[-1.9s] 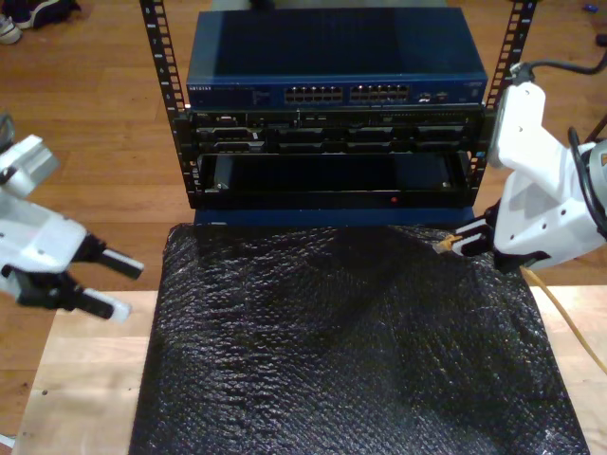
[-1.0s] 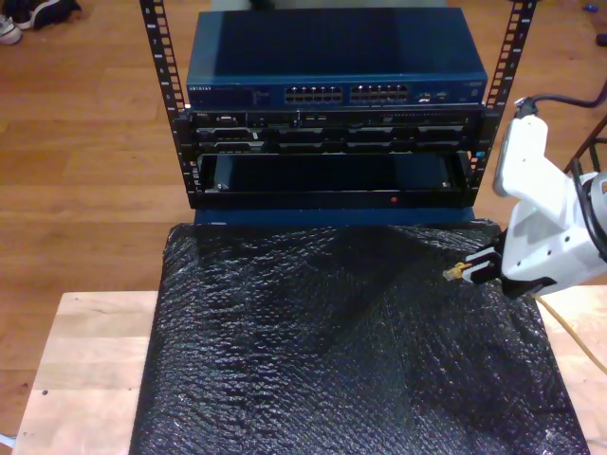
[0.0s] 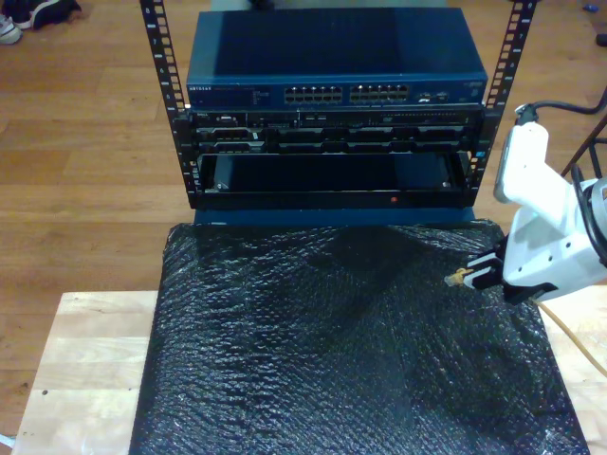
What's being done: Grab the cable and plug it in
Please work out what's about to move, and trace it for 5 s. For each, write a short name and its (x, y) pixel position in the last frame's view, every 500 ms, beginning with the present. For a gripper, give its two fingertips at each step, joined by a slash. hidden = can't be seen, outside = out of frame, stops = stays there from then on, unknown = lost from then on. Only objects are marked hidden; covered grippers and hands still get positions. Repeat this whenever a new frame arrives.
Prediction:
yellow ethernet cable: (539, 302) (539, 305) (538, 305) (537, 300) (537, 292) (538, 285) (539, 277) (537, 251) (529, 244) (519, 248) (507, 252)
robot's right gripper: (480, 283)/(482, 276) (481, 286)/(482, 279) (480, 285)/(481, 278) (480, 277)/(481, 270) (475, 267)/(476, 260) (472, 261)/(474, 253) (471, 223)/(473, 216) (465, 166)/(466, 158) (463, 164)/(464, 156) (424, 154)/(425, 146) (402, 161)/(401, 153)

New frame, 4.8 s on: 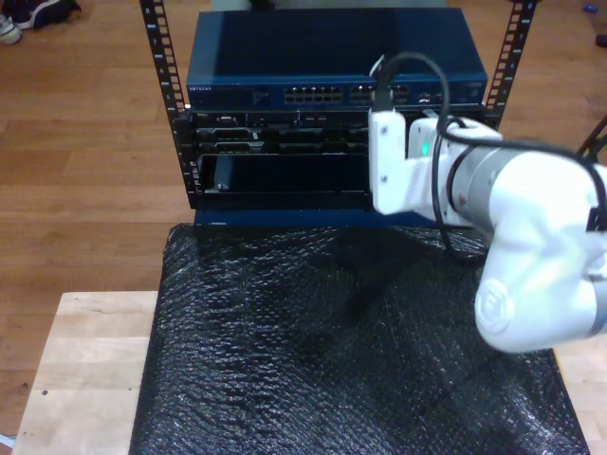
yellow ethernet cable: (512, 251) (500, 253) (492, 254) (488, 255) (484, 256) (484, 260) (485, 263) (494, 261) (505, 257) (516, 254) (514, 253)
robot's right gripper: (405, 157)/(405, 149) (390, 158)/(389, 151) (373, 162)/(372, 155) (360, 158)/(360, 151) (362, 157)/(361, 149) (361, 158)/(361, 152) (363, 160)/(363, 153) (389, 145)/(389, 139) (412, 139)/(412, 134) (430, 131)/(432, 126) (433, 126)/(434, 121)

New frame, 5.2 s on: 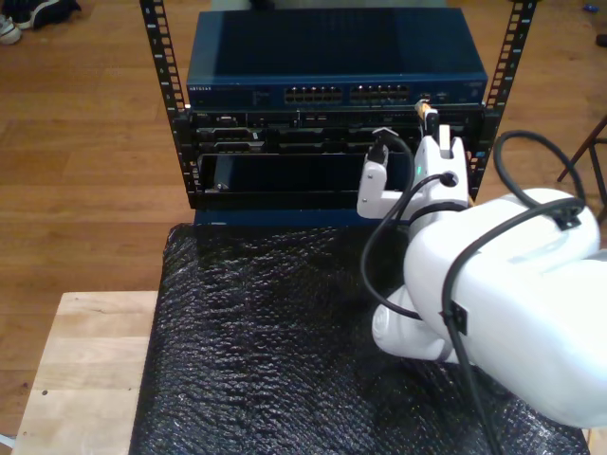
yellow ethernet cable: (513, 252) (502, 248) (497, 246) (495, 244) (493, 242) stops
robot's right gripper: (433, 125)/(435, 120) (423, 121)/(424, 116) (418, 120)/(419, 115) (416, 116)/(417, 111) (412, 114)/(413, 109) stops

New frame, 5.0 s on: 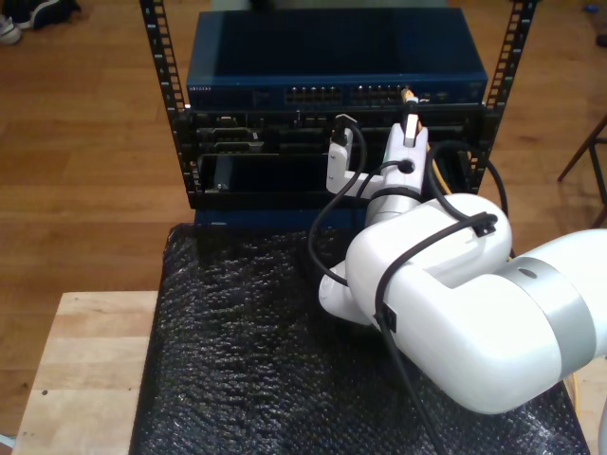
robot's right gripper: (414, 111)/(415, 106) (413, 112)/(414, 107) (412, 111)/(413, 107) (412, 109)/(413, 105) (412, 108)/(413, 104) (411, 108)/(412, 103) (411, 107)/(412, 102) (410, 105)/(411, 101) (408, 106)/(410, 102) (409, 109)/(410, 104) (401, 116)/(404, 102)

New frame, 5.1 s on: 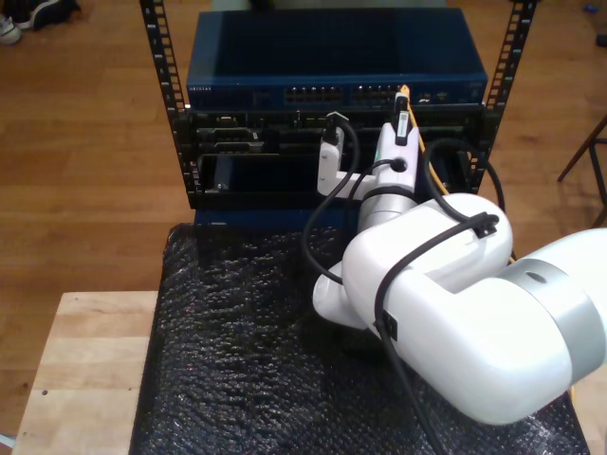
robot's right gripper: (402, 117)/(405, 104) (409, 123)/(412, 105) (439, 126)/(444, 97) (526, 142)/(531, 100) outside outside outside outside outside outside outside

